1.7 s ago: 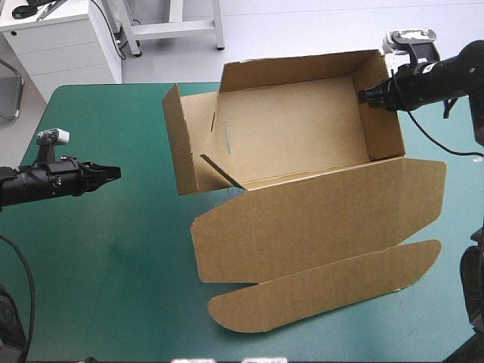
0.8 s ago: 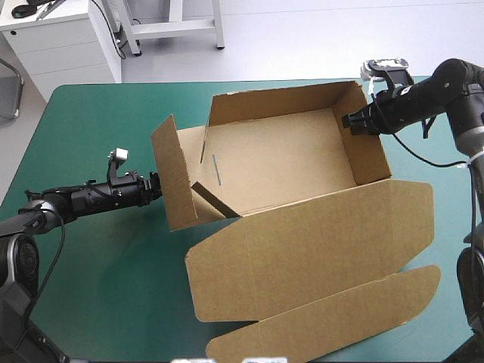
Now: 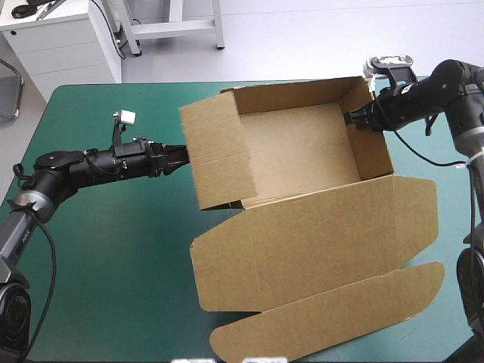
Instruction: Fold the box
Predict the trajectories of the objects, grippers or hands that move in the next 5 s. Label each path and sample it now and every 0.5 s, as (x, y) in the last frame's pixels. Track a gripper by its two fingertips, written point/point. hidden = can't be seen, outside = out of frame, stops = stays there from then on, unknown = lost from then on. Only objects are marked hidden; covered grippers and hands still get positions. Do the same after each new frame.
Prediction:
brown cardboard box: (303, 216) (298, 200) (294, 194) (284, 182) (283, 175) (282, 191) (280, 230) (277, 248) (274, 255) stops
left gripper: (204, 150)/(204, 156) (213, 137)/(213, 143) (216, 139)/(216, 144) (217, 124)/(212, 138) (214, 115)/(209, 124) (211, 124)/(206, 128) (209, 157)/(204, 159) (210, 177)/(204, 179) (211, 184)/(202, 186) (213, 185)/(177, 178) (180, 215)/(152, 204)
right gripper: (358, 124)/(364, 123) (351, 111)/(357, 111) (342, 106)/(348, 105) (340, 98)/(346, 98) (343, 95)/(349, 95) (343, 109)/(349, 109) (335, 143)/(340, 143) (326, 164)/(331, 163) (320, 173)/(328, 172) (303, 175)/(344, 171) (305, 167)/(346, 162)

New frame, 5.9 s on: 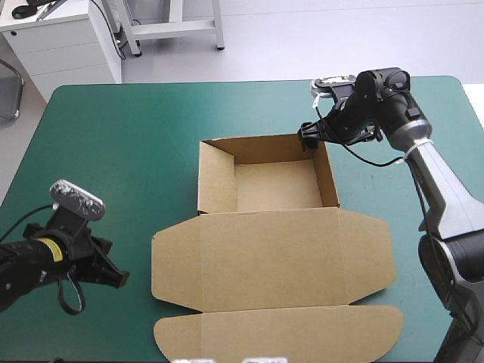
brown cardboard box: (274, 252) (274, 252) (286, 253) (333, 214) (387, 190) (425, 186) (428, 190) stops
left gripper: (116, 272)/(105, 251) (115, 307)/(102, 289) (114, 305)/(102, 286) (112, 306)/(101, 287) (111, 306)/(99, 287) (110, 304)/(99, 285) (110, 301)/(99, 282) (112, 299)/(100, 280) (115, 296)/(103, 277) (115, 296)/(103, 276) (116, 305)/(104, 285)
right gripper: (309, 151)/(350, 146) (303, 165)/(343, 160) (318, 163)/(333, 160) (378, 125)/(384, 124) outside outside outside outside (421, 100)/(446, 88) (366, 188)/(388, 172) (374, 268)/(393, 248)

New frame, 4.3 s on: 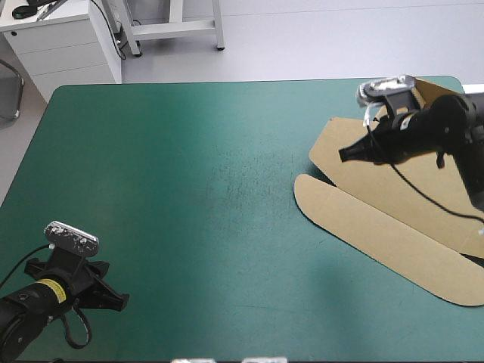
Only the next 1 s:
left gripper: (114, 293)/(103, 273) (116, 301)/(104, 281) (114, 313)/(102, 292)
right gripper: (363, 157)/(386, 142) (372, 247)/(392, 228) (377, 307)/(395, 286)

